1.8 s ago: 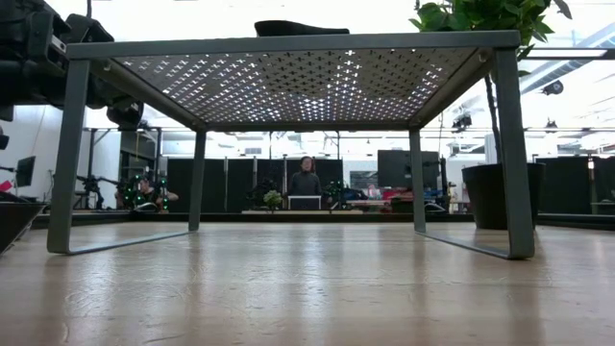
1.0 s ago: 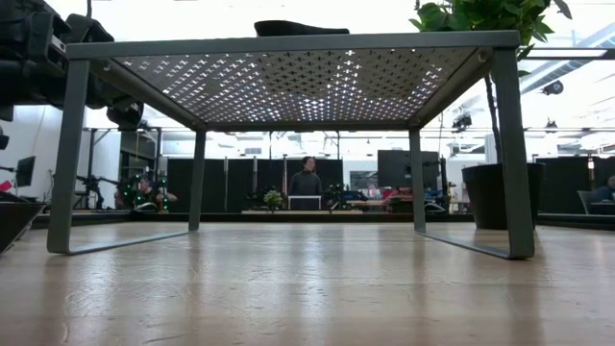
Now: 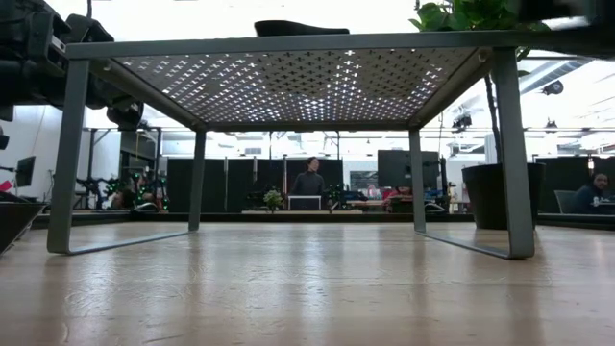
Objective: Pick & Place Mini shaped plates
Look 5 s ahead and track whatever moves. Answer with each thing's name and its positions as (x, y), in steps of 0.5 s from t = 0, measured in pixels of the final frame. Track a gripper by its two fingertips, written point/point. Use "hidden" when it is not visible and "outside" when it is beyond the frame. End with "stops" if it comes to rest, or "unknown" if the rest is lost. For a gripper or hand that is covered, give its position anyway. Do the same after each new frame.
black leaf-shaped plate: (577, 40) (492, 22) (423, 11) (417, 24) (416, 32) stops
right gripper: (588, 21)/(592, 40) (496, 9)/(501, 24) (418, 2)/(425, 14) (401, 13)/(411, 24) (395, 22)/(408, 28) (401, 24)/(416, 27) (419, 21)/(432, 23) outside outside outside outside

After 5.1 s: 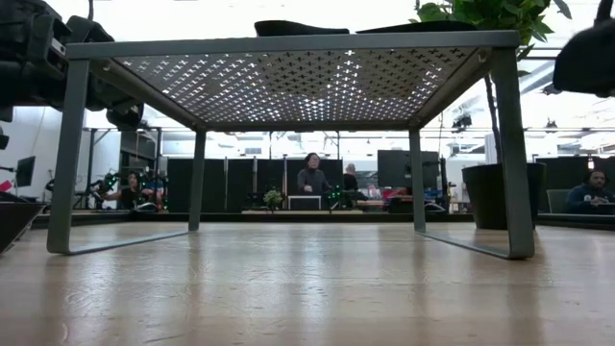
black leaf-shaped plate: hidden hidden hidden hidden hidden (432, 18) (423, 12) (413, 10) (429, 21) (442, 30) (442, 30)
right gripper: outside outside outside outside outside (433, 9)/(444, 21) (434, 6)/(446, 18) (429, 6)/(440, 18) (425, 13)/(444, 17) (423, 18)/(448, 16) outside

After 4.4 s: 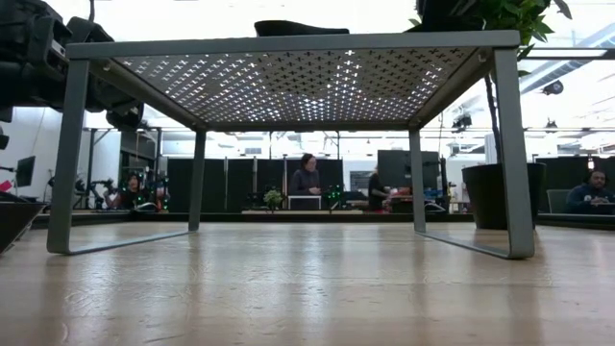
left gripper: (159, 73)/(149, 77) (159, 73)/(149, 77) (159, 73)/(149, 77) (159, 73)/(149, 77) (159, 73)/(149, 77) (159, 73)/(149, 77) (159, 74)/(149, 78) (159, 77)/(150, 81) (163, 71)/(153, 75) (168, 35)/(160, 37) outside

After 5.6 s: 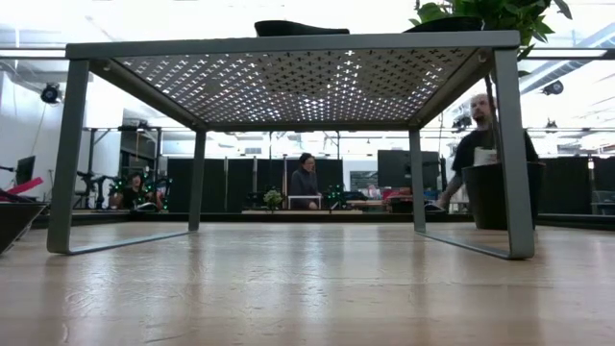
black angular mini plate: (8, 226) (8, 226) (8, 226) (8, 226) (8, 226) (8, 226) (8, 226) (8, 226) (8, 226) (8, 226) (9, 207)

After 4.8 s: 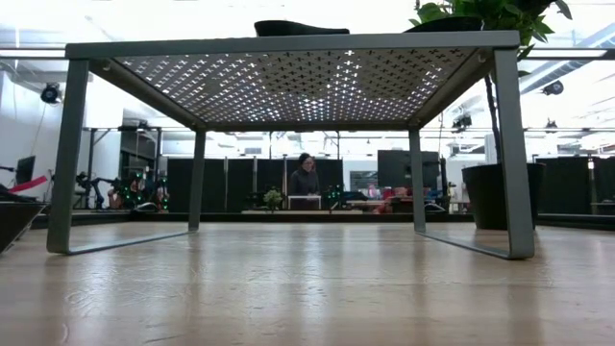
black angular mini plate: (8, 226) (13, 169) (91, 0) hidden (300, 10) (296, 19) (295, 25) (295, 31) (294, 37) stops

